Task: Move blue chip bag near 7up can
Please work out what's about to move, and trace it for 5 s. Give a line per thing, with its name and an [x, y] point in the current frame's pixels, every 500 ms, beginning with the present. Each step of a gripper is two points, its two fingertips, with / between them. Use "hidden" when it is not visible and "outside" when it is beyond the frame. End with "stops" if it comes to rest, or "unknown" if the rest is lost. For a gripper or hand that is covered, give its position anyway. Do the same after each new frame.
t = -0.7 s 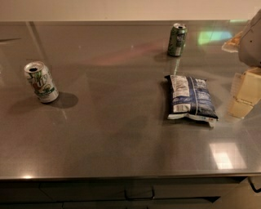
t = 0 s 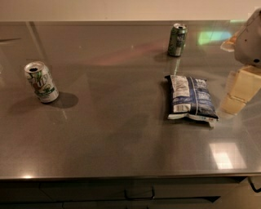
blue chip bag: [191, 99] [191, 99] [191, 99] [191, 99] [191, 99] [191, 99] [191, 99] [190, 98] [190, 98] [188, 94] [174, 84]
robot gripper: [223, 115]/[223, 47] [211, 109]/[224, 51] [199, 103]/[224, 54] [187, 98]/[224, 60] [177, 97]/[219, 69] [170, 96]/[216, 78] [168, 98]/[216, 84] [172, 99]/[206, 88] [175, 100]/[195, 92] [176, 98]/[186, 92] [164, 87]/[172, 83]

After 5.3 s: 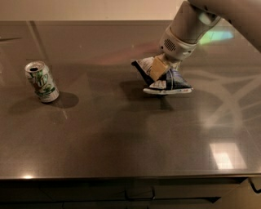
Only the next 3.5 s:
blue chip bag: [162, 77] [151, 73] [130, 74] [103, 77] [88, 78] [83, 80] [82, 83] [82, 85]
robot gripper: [153, 80]/[161, 76] [144, 76]/[151, 73] [123, 77]/[131, 73] [98, 81]/[105, 76] [82, 82]/[90, 77] [78, 84]/[85, 79] [71, 88]/[88, 75] [65, 91]/[93, 70]

